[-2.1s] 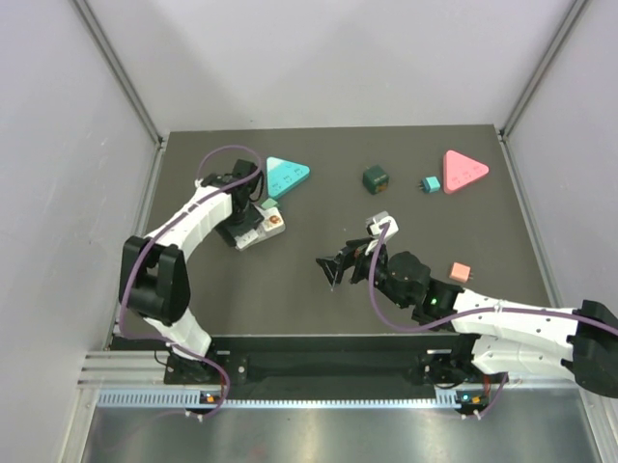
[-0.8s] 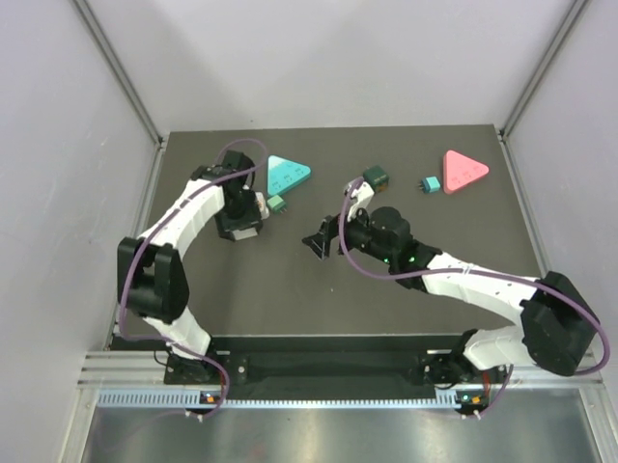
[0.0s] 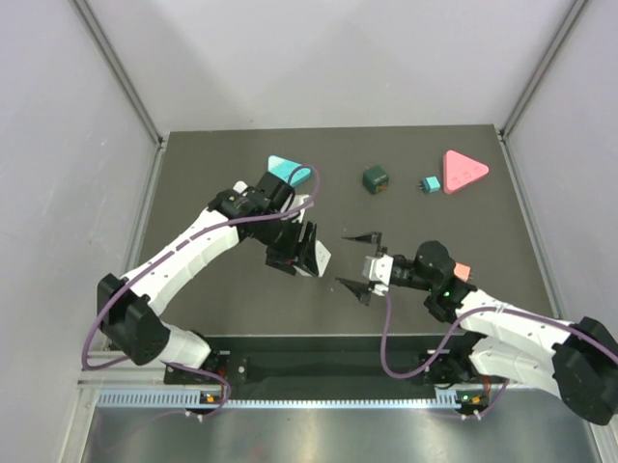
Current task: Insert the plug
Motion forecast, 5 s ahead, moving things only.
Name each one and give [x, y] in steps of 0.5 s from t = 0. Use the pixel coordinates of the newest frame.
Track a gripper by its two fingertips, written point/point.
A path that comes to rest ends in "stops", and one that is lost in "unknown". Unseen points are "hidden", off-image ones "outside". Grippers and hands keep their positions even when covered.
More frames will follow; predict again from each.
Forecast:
white cube adapter: [313, 258] [312, 263] [314, 266] [312, 263] [305, 258] [300, 256] [299, 254] [301, 251] [290, 243] [262, 221] [215, 202]
robot's left gripper: [296, 272]/[316, 273] [295, 278]/[315, 280] [298, 279]/[317, 281] [295, 270]/[314, 272] [287, 238]/[312, 237] [284, 240]/[309, 240] [282, 243]/[307, 242] [289, 251]/[309, 247] [290, 253]/[308, 248] [248, 223]/[268, 217] [203, 201]/[225, 199]
robot's right gripper: [335, 276]/[342, 237] [324, 269]/[325, 233] [316, 279]/[312, 247] [312, 268]/[312, 245] [305, 268]/[310, 242] [299, 267]/[306, 242] [299, 260]/[307, 236] [301, 259]/[309, 235] [300, 261]/[308, 238] [304, 264]/[320, 229] [316, 261]/[335, 228]

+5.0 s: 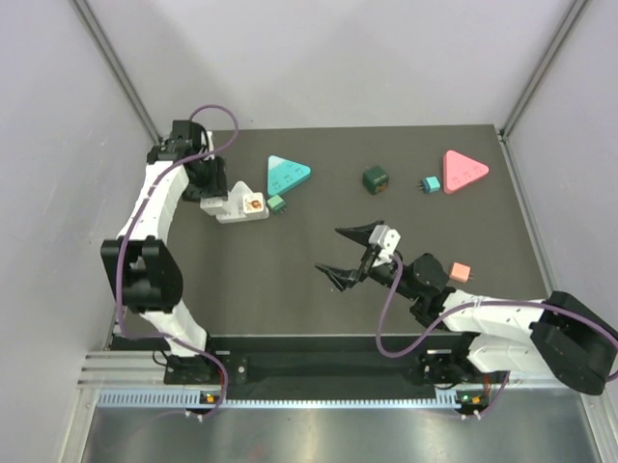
white cube adapter: [214, 202] [215, 207] [217, 206] [218, 204] [218, 203] [219, 203] [222, 197] [225, 189] [227, 185] [229, 181] [224, 190]
white triangular power strip: [241, 205] [241, 205] [242, 205] [242, 204] [242, 203] [242, 202] [243, 195] [243, 188] [243, 184] [243, 179] [238, 186]
robot's left gripper: [203, 201]/[225, 199] [205, 209]/[226, 206] [207, 206]/[227, 203] [208, 205]/[228, 202] [209, 205]/[229, 202] [210, 204]/[230, 201] [212, 200]/[233, 197] [215, 191]/[235, 188] [218, 190]/[238, 187] [218, 185]/[238, 181] [205, 218]/[235, 211]
robot's right gripper: [316, 261]/[335, 228] [324, 252]/[346, 221] [324, 252]/[346, 222] [322, 254]/[344, 223] [322, 255]/[343, 224] [321, 255]/[343, 224] [322, 254]/[343, 224] [322, 253]/[344, 223] [325, 250]/[346, 222] [326, 249]/[347, 222] [344, 216]/[374, 208]

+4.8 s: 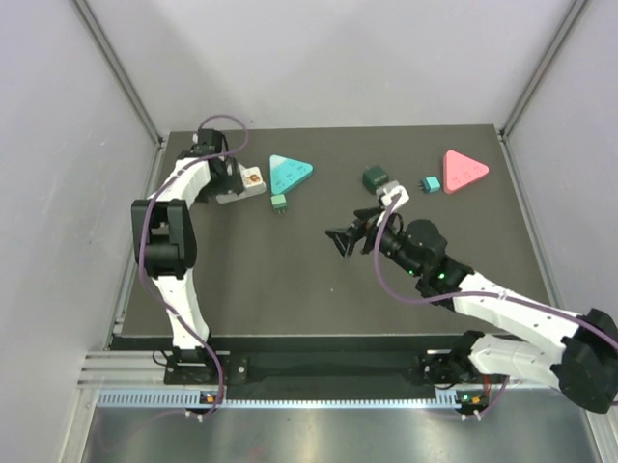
pink triangular power strip: [462, 171] [462, 171] [462, 171] [462, 171] [457, 175] [440, 182] [416, 195] stops
small teal plug: [431, 184] [431, 184] [431, 184] [431, 184] [429, 185] [419, 196] [403, 217] [402, 214] [402, 214] hidden hidden
dark green cube adapter: [376, 179] [376, 179] [376, 179] [376, 179] [376, 179] [376, 179] [376, 179] [374, 181] [360, 190] [332, 206] [326, 213]
robot's left gripper: [208, 201]/[236, 195] [203, 209]/[233, 202] [245, 194]/[274, 194] [270, 213]/[296, 218] [270, 212]/[296, 217] [268, 209]/[295, 214] [267, 216]/[293, 221] [270, 215]/[295, 218] [272, 215]/[294, 213] [293, 206]/[312, 199] [310, 223]/[323, 212]
robot's right gripper: [328, 228]/[355, 211] [384, 213]/[417, 218] [432, 168]/[462, 182] [459, 157]/[487, 170] [452, 150]/[478, 160] [424, 178]/[452, 184] [383, 213]/[410, 217] [366, 179]/[394, 172] [368, 187]/[382, 180] [333, 216]/[344, 200] [327, 227]/[337, 210]

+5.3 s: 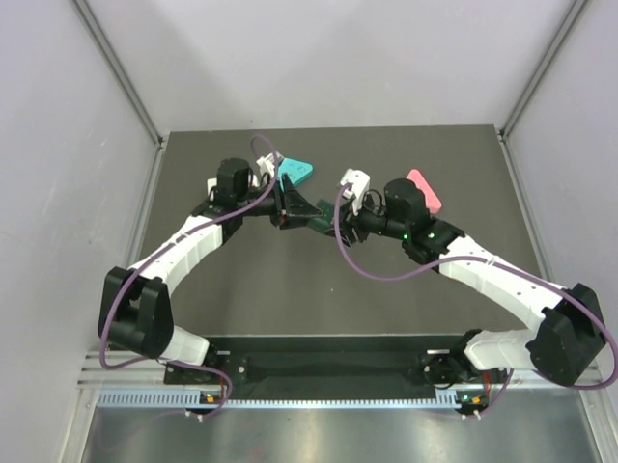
pink triangular power strip: [416, 195] [416, 195] [416, 195] [416, 195] [415, 195] [408, 199] [393, 206] stops
small teal plug: hidden hidden [402, 214] [402, 214] [402, 214] [398, 219] [388, 233] stops
dark green cube adapter: [324, 217] [326, 215] [357, 200] [404, 189] [440, 183] [431, 197] [415, 209] [405, 208] [388, 215] [403, 196] [418, 190]
robot's left gripper: [316, 220]/[322, 214] [321, 222]/[324, 208] [320, 220]/[324, 203] [304, 230]/[319, 219] [285, 224]/[305, 220] [283, 226]/[304, 224] [282, 226]/[303, 224] [294, 226]/[311, 224] [308, 211]/[323, 208] [287, 231]/[307, 232] [286, 235]/[306, 237]
robot's right gripper: [326, 229]/[336, 212] [319, 226]/[334, 206] [326, 215]/[339, 200] [413, 181]/[432, 178] [434, 186]/[453, 183] [422, 203]/[440, 199] [402, 228]/[420, 224] [398, 204]/[412, 193] [386, 227]/[392, 208] [401, 210]/[405, 193] [420, 196]/[423, 180]

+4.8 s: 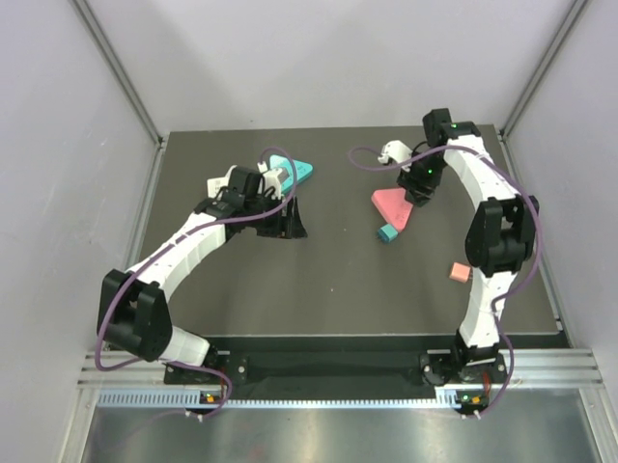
dark green cube adapter: [417, 191] [418, 189] [417, 188] [417, 188] [414, 188] [407, 186] [400, 183] [401, 182] [401, 183] [402, 187] [403, 188]
robot's right gripper: [416, 200]/[420, 184] [418, 197]/[420, 181] [417, 195]/[419, 180] [416, 195]/[418, 180] [413, 195]/[415, 180] [408, 195]/[410, 180] [396, 192]/[396, 177] [397, 193]/[397, 178] [397, 193]/[396, 179] [396, 201]/[397, 179] [394, 186]/[405, 157]

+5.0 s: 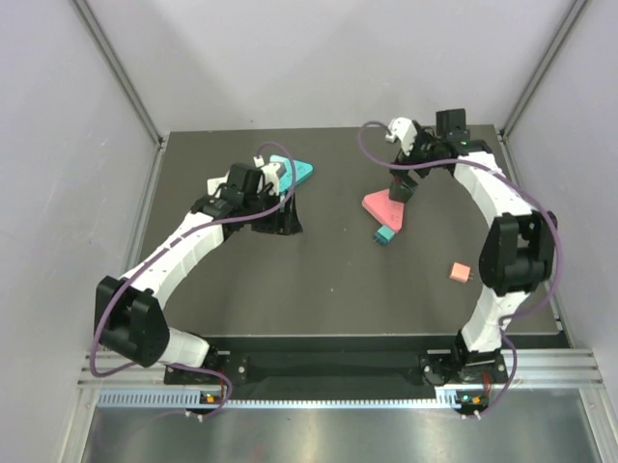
small teal plug: [384, 235] [384, 235] [384, 235] hidden hidden [364, 254] [356, 252] [355, 253] [356, 253] [381, 229] [397, 209]
robot's left gripper: [281, 227]/[302, 230] [346, 231]/[365, 244] [366, 235]/[382, 251] [377, 231]/[387, 240] [367, 246]/[377, 257] [355, 248]/[364, 262] [347, 248]/[357, 261] [347, 248]/[357, 262] [345, 250]/[355, 263] [328, 250]/[350, 278] [272, 226]/[301, 232]
robot's right gripper: [393, 182]/[407, 154] [396, 172]/[422, 176] [414, 188]/[439, 198] [420, 190]/[445, 202] [402, 216]/[420, 222] [356, 241]/[369, 244] [358, 237]/[371, 240] [355, 239]/[363, 241] [350, 252]/[353, 253] [379, 228]/[384, 228] [401, 202]/[408, 203]

